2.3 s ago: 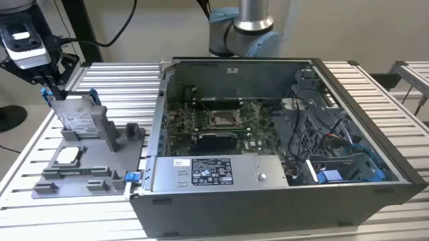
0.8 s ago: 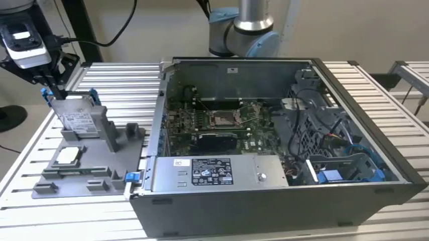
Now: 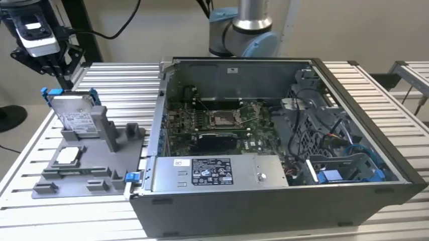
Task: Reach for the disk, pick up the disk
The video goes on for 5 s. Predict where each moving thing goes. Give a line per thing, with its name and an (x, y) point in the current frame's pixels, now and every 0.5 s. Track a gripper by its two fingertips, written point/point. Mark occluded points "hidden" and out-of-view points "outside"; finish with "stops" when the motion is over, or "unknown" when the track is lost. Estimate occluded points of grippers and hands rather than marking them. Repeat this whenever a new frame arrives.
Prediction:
black two-finger gripper: (66, 90)/(70, 89) (59, 88)/(63, 88) (53, 87)/(58, 86) stops

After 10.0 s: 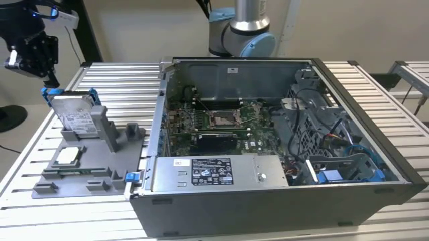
black two-finger gripper: (52, 88)/(54, 86) (50, 89)/(55, 85) (48, 92)/(58, 83) (49, 94)/(61, 83) (51, 96)/(64, 84) (52, 99)/(64, 85) (53, 103)/(65, 88) (55, 106)/(66, 91) (56, 110)/(67, 94) (58, 113)/(68, 97) (59, 115)/(69, 99)

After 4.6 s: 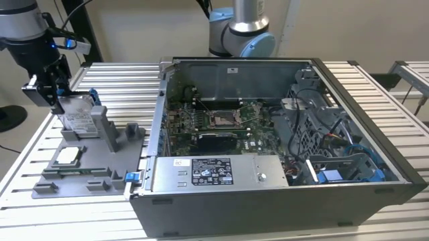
hard disk in blue caddy: (78, 114) (78, 114) (78, 114) (78, 114) (78, 114) (78, 114) (78, 114) (79, 113) (78, 110) (76, 107) (73, 100)
black two-finger gripper: (58, 114)/(68, 98) (60, 115)/(70, 99) (61, 117)/(71, 101) (62, 118)/(72, 103) (64, 120)/(73, 104) (65, 120)/(73, 107) (66, 118)/(72, 109) (67, 118)/(71, 110) (65, 115)/(69, 108) (63, 111)/(67, 104) (58, 104)/(63, 97)

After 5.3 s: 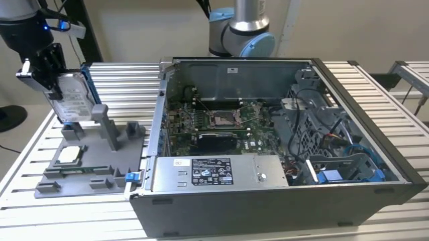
hard disk in blue caddy: (71, 96) (68, 89) (65, 81) (62, 74) (60, 68) (58, 63) (55, 58) (53, 52) (50, 46) (47, 38) (43, 31)
black two-finger gripper: (56, 99)/(60, 92) (51, 91)/(56, 85) (46, 83)/(51, 77) (42, 76)/(47, 70) (38, 69)/(44, 63) (36, 65)/(41, 59) (33, 60)/(38, 54) (29, 54)/(35, 48) (26, 47)/(31, 42) (21, 38)/(26, 33) (16, 31)/(22, 26)

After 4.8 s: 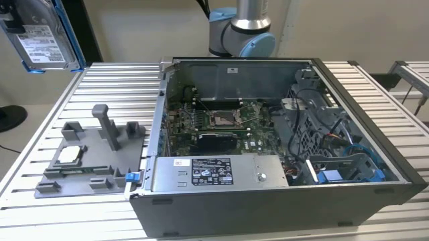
hard disk in blue caddy: (44, 33) (43, 31) (45, 31) (53, 31) (61, 31) (69, 31) (77, 31) (85, 31) (93, 31) (101, 31) (105, 31)
black two-finger gripper: (17, 33)/(23, 28) (16, 31)/(22, 26) (18, 31)/(24, 26) (27, 31)/(32, 26) (36, 31)/(41, 26) (45, 31)/(50, 26) (55, 31)/(59, 26) (64, 31)/(68, 27) (73, 31)/(77, 27) (82, 31)/(86, 27) (86, 31)/(90, 27)

